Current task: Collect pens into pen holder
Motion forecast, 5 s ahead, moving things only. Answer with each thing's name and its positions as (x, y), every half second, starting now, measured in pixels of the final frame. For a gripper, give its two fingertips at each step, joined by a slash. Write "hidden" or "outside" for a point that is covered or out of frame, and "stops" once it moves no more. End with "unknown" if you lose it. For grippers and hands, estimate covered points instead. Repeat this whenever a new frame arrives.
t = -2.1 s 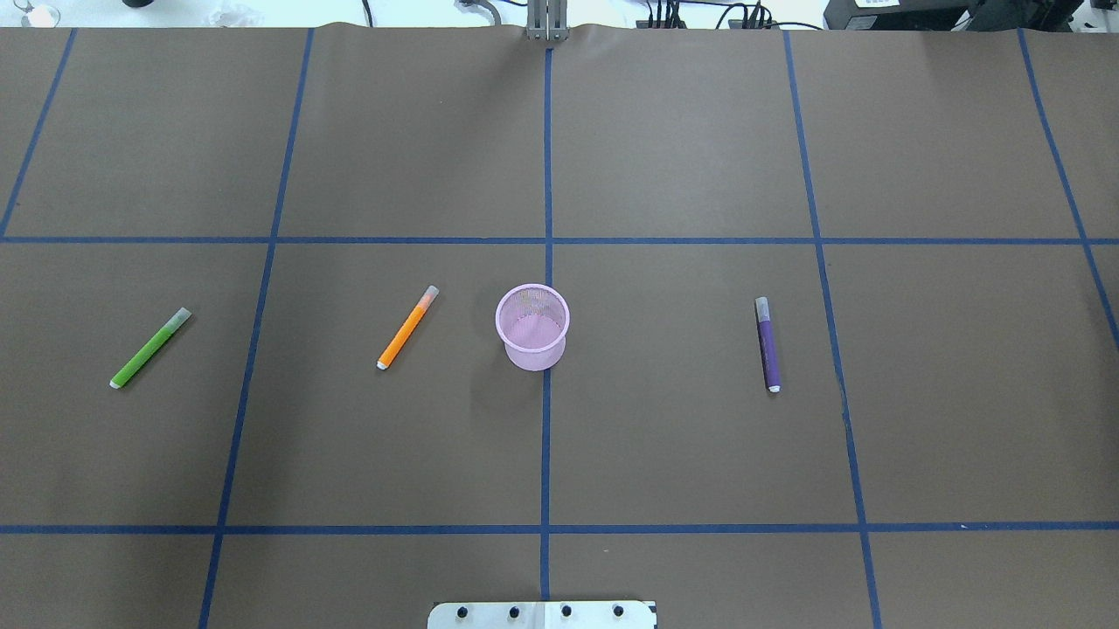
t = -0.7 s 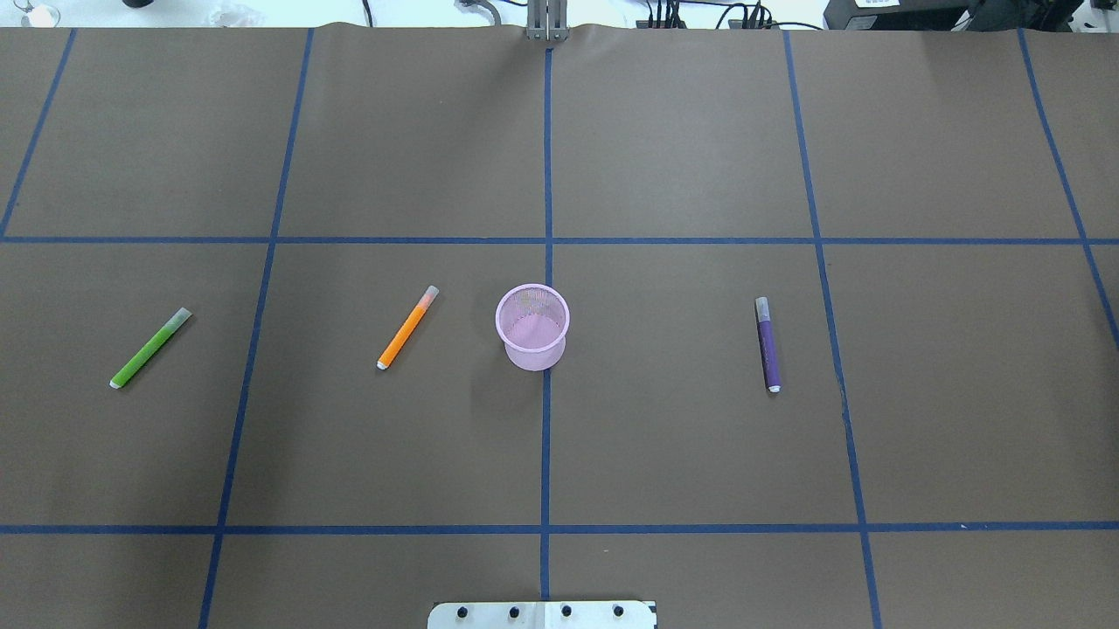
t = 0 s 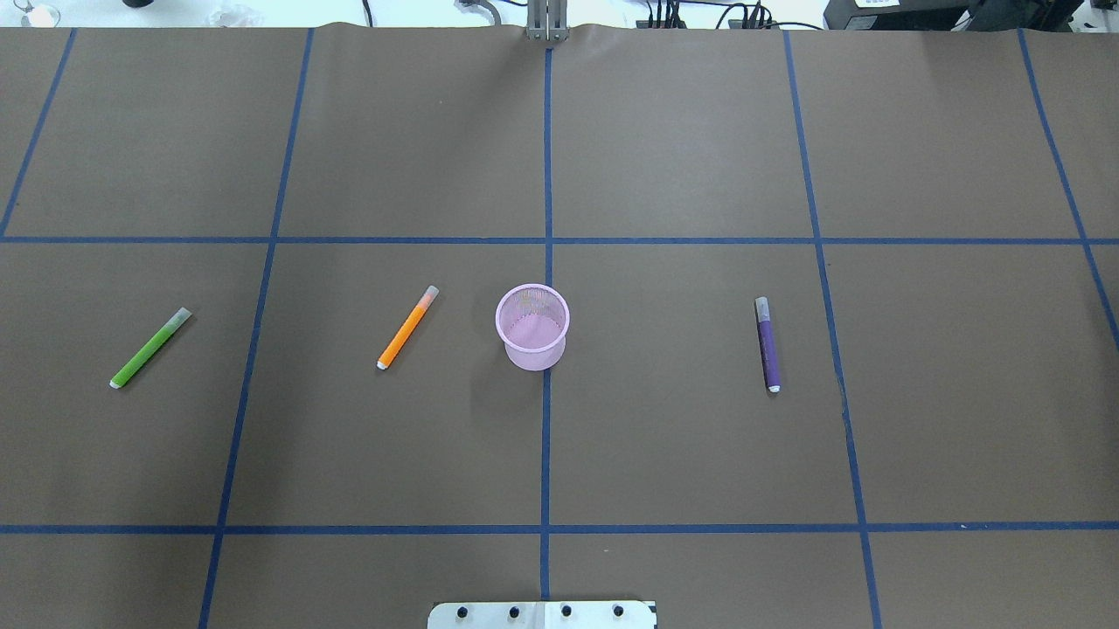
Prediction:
yellow pen: hidden hidden hidden hidden hidden (948, 223) (756, 221) (618, 230) (585, 256) (566, 281) (532, 307)
robot's left gripper: outside outside outside outside outside outside/(5, 279) (46, 239)/(99, 264) (72, 246)/(126, 274) (82, 253)/(135, 282) (82, 255)/(135, 283) (92, 262)/(143, 291)
robot's right gripper: outside outside outside outside (1111, 230)/outside (946, 223)/(956, 224) (741, 209)/(752, 213) (614, 224)/(625, 229) (576, 245)/(588, 249) (560, 276)/(572, 279) (531, 275)/(559, 281)

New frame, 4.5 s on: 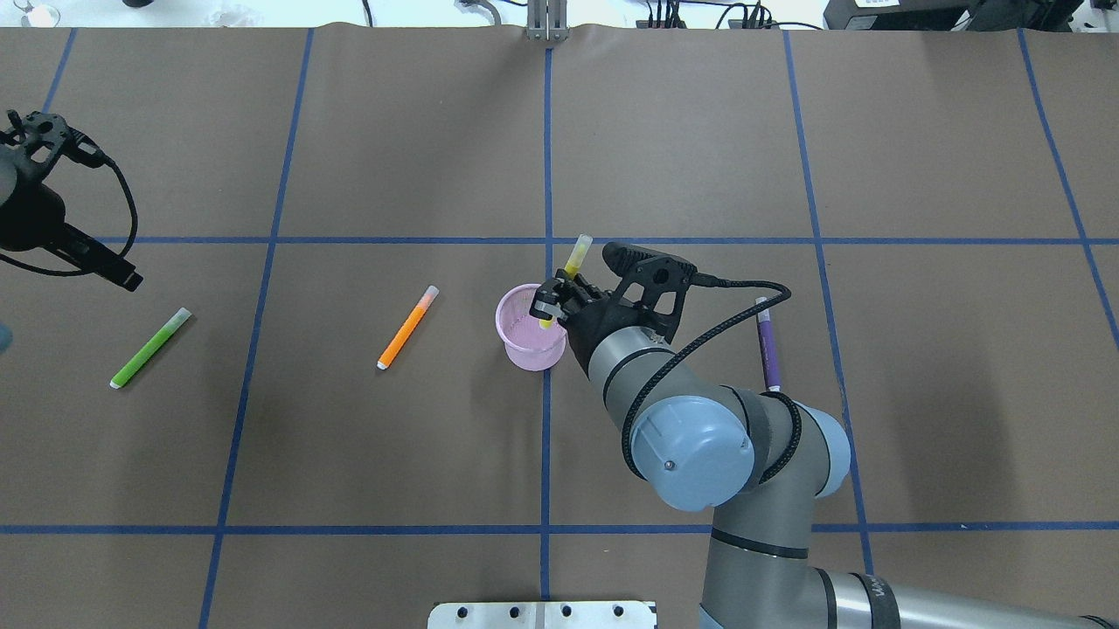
yellow pen: (565, 283) (530, 308) (533, 313) stops
green pen: (150, 348) (150, 348) (150, 348) (150, 348) (150, 348) (150, 348) (150, 348) (150, 347) (149, 337) (198, 300) (313, 285)
robot's left gripper: (83, 255)/(135, 284) (93, 262)/(144, 292) (133, 271)/(181, 309) (140, 296)/(175, 340) (146, 325)/(185, 360) (149, 324)/(187, 357) (153, 326)/(181, 352) (156, 332)/(172, 347) (158, 323)/(165, 330) (207, 288)/(215, 293) (320, 265)/(331, 270)
robot's right gripper: (558, 277)/(571, 279) (528, 275)/(561, 282) (551, 261)/(597, 270) (628, 247)/(671, 255) (666, 247)/(709, 256) (673, 248)/(716, 257) (680, 248)/(722, 257) (680, 249)/(723, 258) (681, 248)/(723, 257) (696, 251)/(738, 260) (724, 261)/(764, 268)

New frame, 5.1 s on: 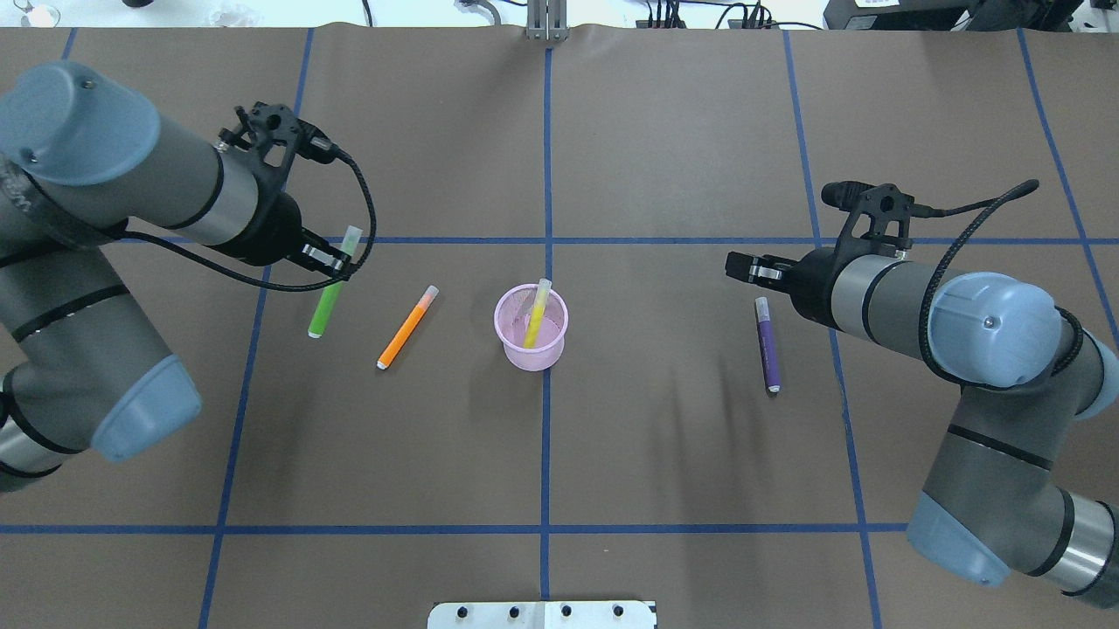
green pen: (334, 283) (407, 282) (480, 280) (524, 283) (533, 292) (532, 309) stops
robot's left gripper: (345, 267)/(355, 272) (478, 266)/(489, 273) (513, 255)/(524, 262) (527, 266)/(538, 274) (537, 269)/(549, 276) (506, 253)/(565, 278) (440, 223)/(506, 245) (328, 202)/(390, 212) (300, 202)/(362, 208) stops
robot's right gripper: (730, 262)/(770, 269) (764, 257)/(803, 263) (776, 252)/(814, 258) (776, 252)/(814, 258) (779, 254)/(817, 260) (782, 264)/(822, 271) (768, 303)/(803, 305) (756, 315)/(794, 312) (749, 316)/(789, 315) (744, 320)/(783, 321) (748, 324)/(786, 326)

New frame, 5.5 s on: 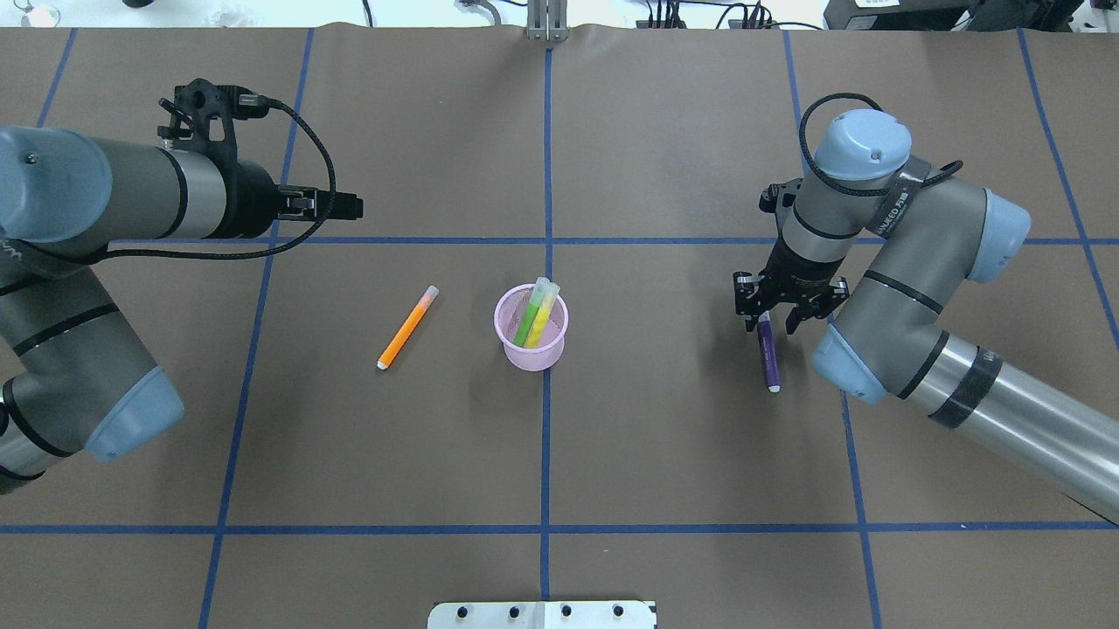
purple pen: (768, 344) (768, 344) (767, 344) (764, 339) (728, 283) (636, 284) (561, 293) (554, 301) (550, 308) (546, 316) (546, 316)
robot's left gripper: (297, 203)/(359, 208) (298, 203)/(360, 208) (298, 203)/(360, 207) (299, 202)/(361, 206) (285, 212)/(348, 215) (278, 237)/(341, 240) (270, 246)/(333, 250) (273, 250)/(335, 254) (296, 261)/(358, 266) (337, 261)/(400, 281) (353, 294)/(401, 331)
robot's right gripper: (749, 329)/(786, 331) (749, 334)/(782, 336) (751, 337)/(780, 338) (756, 333)/(768, 333) (726, 269)/(739, 272) (634, 267)/(646, 273) (561, 280)/(574, 286) (549, 289)/(561, 294) (540, 295)/(569, 306) (554, 291)/(600, 307) (641, 285)/(683, 297)

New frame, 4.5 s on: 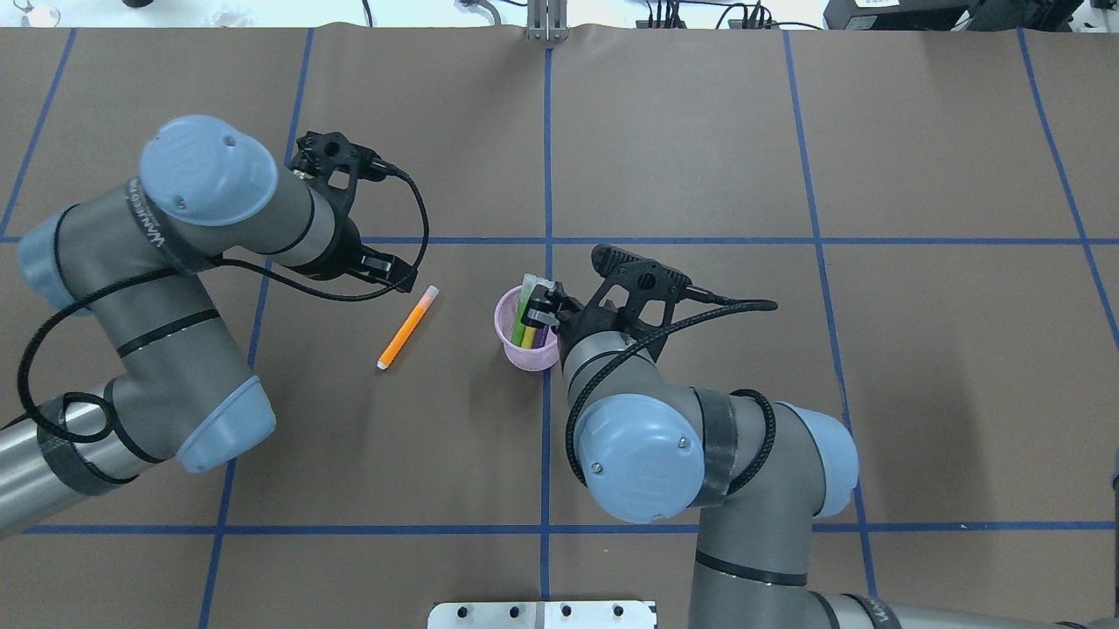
orange pen: (407, 328) (407, 328) (407, 328) (407, 328) (407, 328) (407, 328) (407, 328) (406, 327) (407, 311) (430, 282) (456, 253)
robot's left gripper: (339, 262)/(401, 285) (355, 298)/(403, 335) (379, 317)/(426, 353) (385, 313)/(430, 346) (393, 305)/(427, 329) (403, 303)/(433, 325) (404, 305)/(428, 322) (405, 307)/(426, 322) (414, 299)/(422, 304) (433, 257)/(443, 261) (461, 224)/(472, 229)
robot's right gripper: (559, 290)/(606, 306) (647, 286)/(689, 298) (716, 288)/(757, 298) (790, 288)/(832, 296) (817, 293)/(859, 300) (817, 294)/(859, 301) (816, 293)/(859, 301) (816, 293)/(859, 301) (814, 292)/(857, 300) (816, 290)/(858, 298) (827, 281)/(869, 289)

